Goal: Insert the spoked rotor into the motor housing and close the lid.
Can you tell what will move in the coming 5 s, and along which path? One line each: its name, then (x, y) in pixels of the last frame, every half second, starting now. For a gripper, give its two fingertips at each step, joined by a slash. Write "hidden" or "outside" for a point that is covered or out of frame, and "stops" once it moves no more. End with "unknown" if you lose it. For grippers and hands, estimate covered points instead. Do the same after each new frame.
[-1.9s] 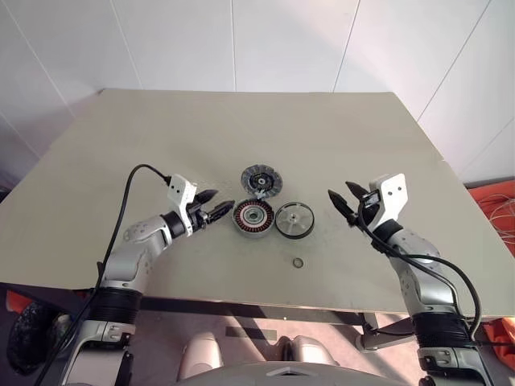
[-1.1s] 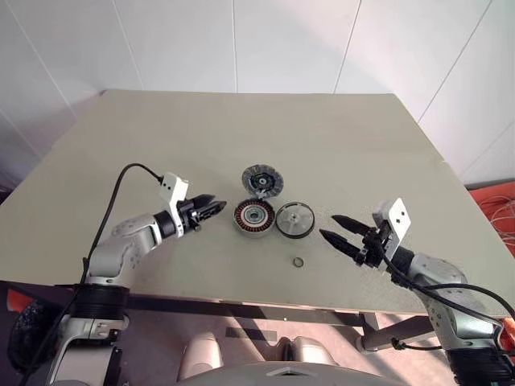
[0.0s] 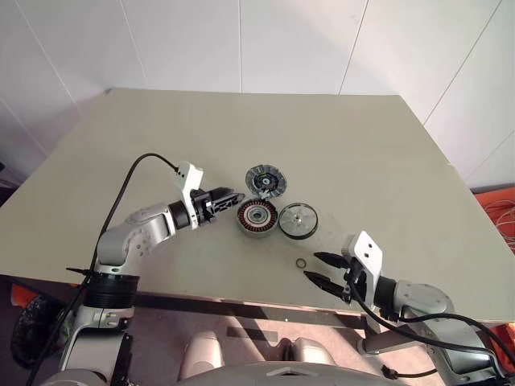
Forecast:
left gripper: (245, 195)/(234, 190) (240, 195)/(229, 191) (240, 195)/(230, 191) (240, 195)/(229, 190) (239, 195)/(228, 190) (239, 194)/(228, 190) (238, 193)/(227, 188) (237, 193)/(226, 188) (237, 192)/(227, 187) stops
right gripper: (303, 272)/(313, 254) (316, 269)/(325, 252) (271, 228)/(282, 209) (278, 226)/(289, 208) (297, 234)/(308, 217) (308, 239)/(319, 221) (304, 245)/(316, 227) (297, 255)/(308, 238) (291, 252)/(303, 236) (288, 262)/(299, 246) (288, 262)/(300, 248)

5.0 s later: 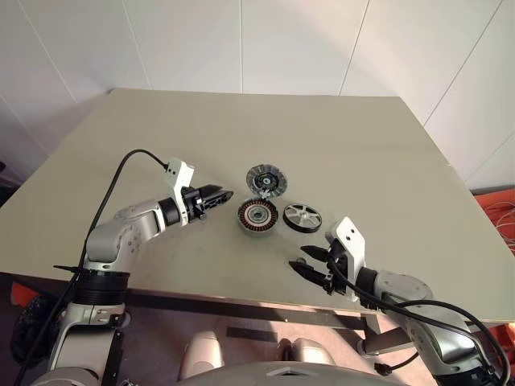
small metal ring: (301, 262) (301, 262) (299, 263) (291, 265) (287, 263) (281, 259) (278, 258) (280, 260) (281, 257) (276, 210) (259, 199)
spoked rotor: (303, 218) (303, 218) (303, 218) (303, 218) (303, 218) (295, 216) (291, 215) (294, 216) (294, 216) (294, 215) hidden
left gripper: (233, 192)/(223, 187) (234, 191)/(223, 185) (236, 189)/(225, 183) (235, 191)/(223, 185) (232, 193)/(221, 187) (229, 194)/(217, 189) (229, 193)/(218, 188) (230, 195)/(218, 190) (229, 194)/(218, 189) (229, 186)/(219, 182) (226, 182)/(216, 178)
right gripper: (288, 262)/(300, 248) (294, 266)/(305, 250) (299, 262)/(309, 244) (293, 271)/(303, 251) (290, 278)/(297, 256) (282, 274)/(288, 253) (274, 267)/(280, 246) (274, 267)/(279, 248) (277, 261)/(279, 251) (272, 214)/(276, 206) (255, 203)/(258, 195)

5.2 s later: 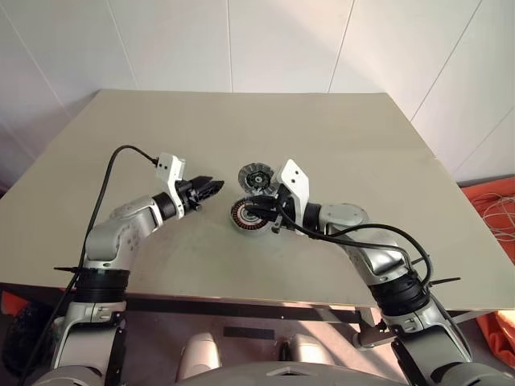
left gripper: (224, 181)/(213, 177) (223, 180)/(211, 176) (222, 180)/(210, 176) (221, 180)/(209, 176) (220, 181)/(209, 177) (220, 181)/(208, 177) (220, 181)/(208, 177) (220, 181)/(209, 177) (220, 181)/(209, 177) (220, 182)/(208, 178) (220, 195)/(208, 191)
right gripper: (245, 207)/(248, 199) (244, 211)/(249, 203) (242, 214)/(249, 203) (241, 216)/(252, 201) (240, 218)/(254, 199) (241, 217)/(255, 199) (245, 211)/(256, 199) (250, 201)/(253, 198) (247, 204)/(250, 201) stops

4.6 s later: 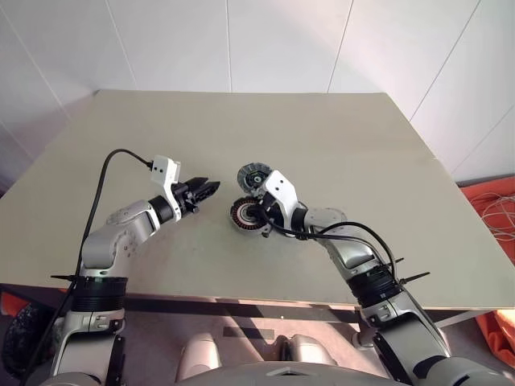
spoked rotor: (290, 221) (290, 221) (290, 221) (290, 221) (290, 221) (290, 221) (290, 221) (290, 221) (290, 221) (293, 221) (300, 219)
left gripper: (220, 182)/(208, 178) (220, 199)/(208, 195) (221, 214)/(210, 210) (229, 222)/(218, 217) (228, 222)/(218, 217) (227, 220)/(216, 216) (225, 218)/(215, 214) stops
right gripper: (247, 211)/(250, 207) (248, 206)/(251, 202) (248, 202)/(251, 199) (248, 204)/(251, 201) (246, 209)/(249, 206) (245, 209)/(249, 206) (245, 210)/(249, 206) (244, 208)/(247, 204) (244, 207)/(247, 203) (258, 209)/(262, 205) (291, 207)/(294, 204)

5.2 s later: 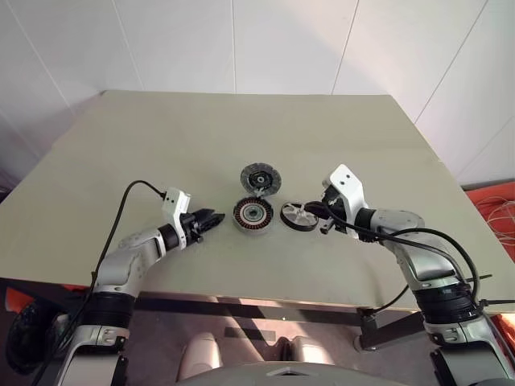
right gripper: (303, 208)/(306, 204) (310, 221)/(327, 205) (313, 212)/(329, 198) (316, 197)/(326, 190) (319, 183)/(323, 181) (312, 187)/(317, 187) (301, 213)/(307, 213) (294, 215)/(299, 218) (313, 208)/(317, 212) (319, 211)/(323, 214) (312, 208)/(317, 212)

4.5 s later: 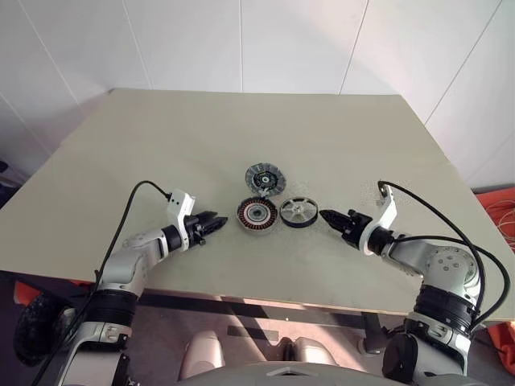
spoked rotor: (299, 212) (297, 212) (295, 212) (294, 211) (294, 208) (292, 208) (281, 209) (271, 210) (261, 206) (252, 206) (252, 207)
right gripper: (319, 211)/(323, 214) (312, 208)/(317, 212) (306, 205)/(311, 210) (296, 205)/(302, 209) (299, 207)/(302, 210) (297, 208)/(300, 210) (288, 209)/(291, 211) (279, 210)/(282, 212) (267, 206)/(271, 208) (258, 205)/(261, 207) (257, 206)/(260, 209)

